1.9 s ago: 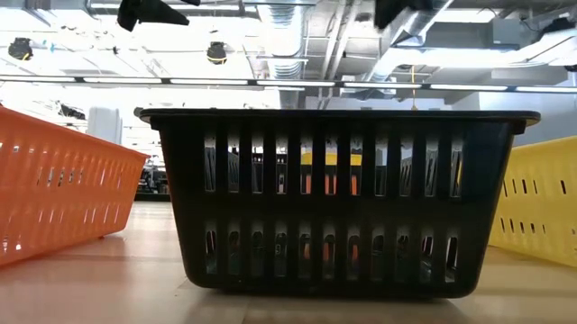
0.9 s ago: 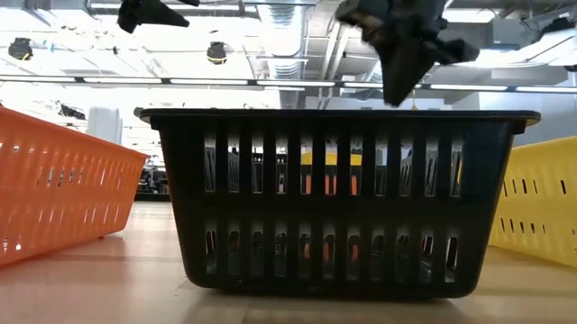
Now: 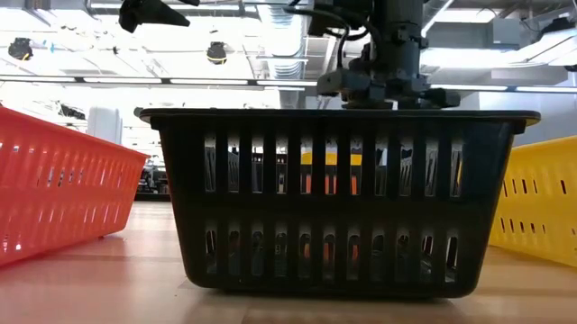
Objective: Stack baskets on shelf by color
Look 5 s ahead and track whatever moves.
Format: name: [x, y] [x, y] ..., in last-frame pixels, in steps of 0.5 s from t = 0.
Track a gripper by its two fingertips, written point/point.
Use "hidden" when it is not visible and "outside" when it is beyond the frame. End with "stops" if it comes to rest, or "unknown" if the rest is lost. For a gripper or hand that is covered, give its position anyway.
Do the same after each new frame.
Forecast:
red plastic basket: [338, 212] [338, 212] [355, 152] [372, 86] [380, 75] [381, 100] [382, 125] [381, 139] [380, 152] [379, 166] [380, 171]
robot's right gripper: [379, 170]/[406, 169] [384, 184]/[407, 183] [394, 181]/[396, 181] [379, 58]/[380, 58] [401, 52]/[401, 52] [383, 82]/[383, 82] [387, 106]/[387, 106] [405, 131]/[405, 131] [400, 140]/[400, 140] [397, 138]/[401, 139] [393, 134]/[399, 136]

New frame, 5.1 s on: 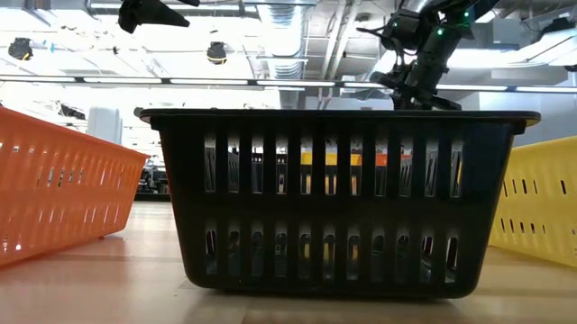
black plastic basket: [518, 203] [518, 203] [518, 203] [518, 203] [518, 203] [518, 203] [448, 162] [366, 46] [341, 48] [332, 75] [316, 53]
robot's left gripper: [191, 25]/[199, 7] [186, 34]/[194, 17] [186, 35]/[194, 17] [186, 35]/[194, 16] [186, 35]/[194, 17] [183, 39]/[193, 20] [221, 32]/[221, 2] [279, 24]/outside [291, 16]/outside [295, 76]/[306, 44] [298, 80]/[308, 52]
robot's right gripper: [389, 131]/[395, 133] [358, 41]/[362, 47] [474, 60]/[481, 62] [527, 119]/[539, 120] [528, 165]/[561, 167] [513, 197]/[537, 202] [479, 181]/[480, 182] [386, 47]/[387, 48] [365, 65]/[366, 65] [352, 72]/[353, 72] [337, 49]/[337, 49]

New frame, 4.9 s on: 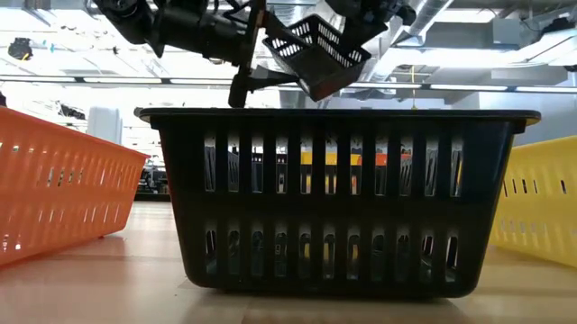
black plastic basket: [317, 57] [308, 40] [298, 22] [252, 41] [249, 8] [279, 17] [296, 65] [289, 85] [287, 89] [288, 105] [278, 112]
robot's left gripper: [300, 77]/[310, 47] [302, 69]/[302, 67] [299, 50]/[299, 50] [249, 72]/[249, 72] [225, 10]/[225, 10] [273, 31]/[273, 31] [273, 81]/[273, 81] [263, 99]/[263, 99] [261, 102]/[261, 102] [253, 117]/[253, 117] [251, 132]/[251, 132]
robot's right gripper: [339, 53]/[339, 53] [328, 29]/[329, 29] outside outside outside outside outside outside outside [554, 4]/[554, 4] [556, 4]/[556, 4]

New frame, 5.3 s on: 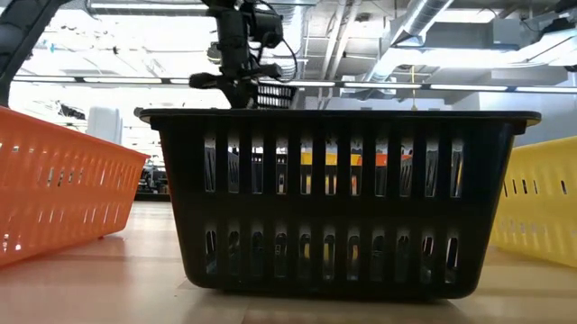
black plastic basket: [268, 110] [268, 97] [284, 111] [283, 111] hidden hidden [273, 75] [249, 115] [266, 119] [264, 141] [255, 141]
robot's left gripper: [240, 119]/[240, 119] [253, 98]/[253, 98] [257, 122]/[257, 122] [237, 107]/[237, 107] outside [237, 16]/[237, 16] [261, 94]/[261, 94] [232, 116]/[232, 116] [248, 118]/[248, 118] [247, 143]/[247, 143] [240, 128]/[240, 128]

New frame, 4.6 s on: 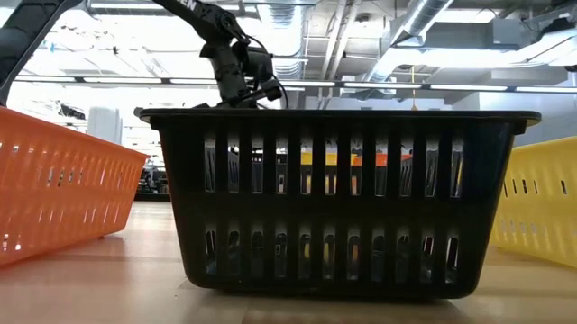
black plastic basket: [262, 147] [253, 140] [255, 150] [254, 157] [253, 162] [252, 162] [252, 162] [255, 164] [256, 167] stops
robot's left gripper: [248, 141]/[248, 141] [234, 129]/[234, 129] [243, 138]/[243, 138] [240, 144]/[240, 144] [236, 145]/[236, 145] [232, 146]/[232, 146] [235, 146]/[235, 146] [232, 146]/[240, 144] [252, 118]/[263, 113] [241, 72]/[252, 69] [252, 41]/[264, 37]
robot's right gripper: outside [553, 1]/[553, 2] [553, 1]/[553, 2] [553, 1]/[553, 2] [553, 1]/[553, 2] [554, 2]/[554, 2] [554, 1]/[554, 1] [555, 1]/[555, 2] [555, 1]/[555, 1] outside outside

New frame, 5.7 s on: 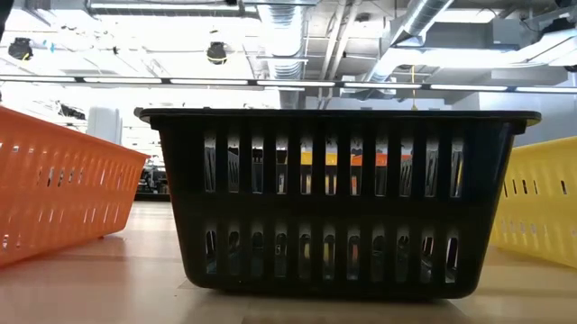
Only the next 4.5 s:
robot's left gripper: [232, 6]/outside [252, 24]/[263, 15] [285, 14]/[298, 2] [287, 22]/[299, 11] [222, 37]/[228, 32] [103, 72]/[96, 68] [87, 112]/[82, 105] [90, 154]/[71, 148] [95, 157]/[75, 151] [96, 183]/[84, 181]

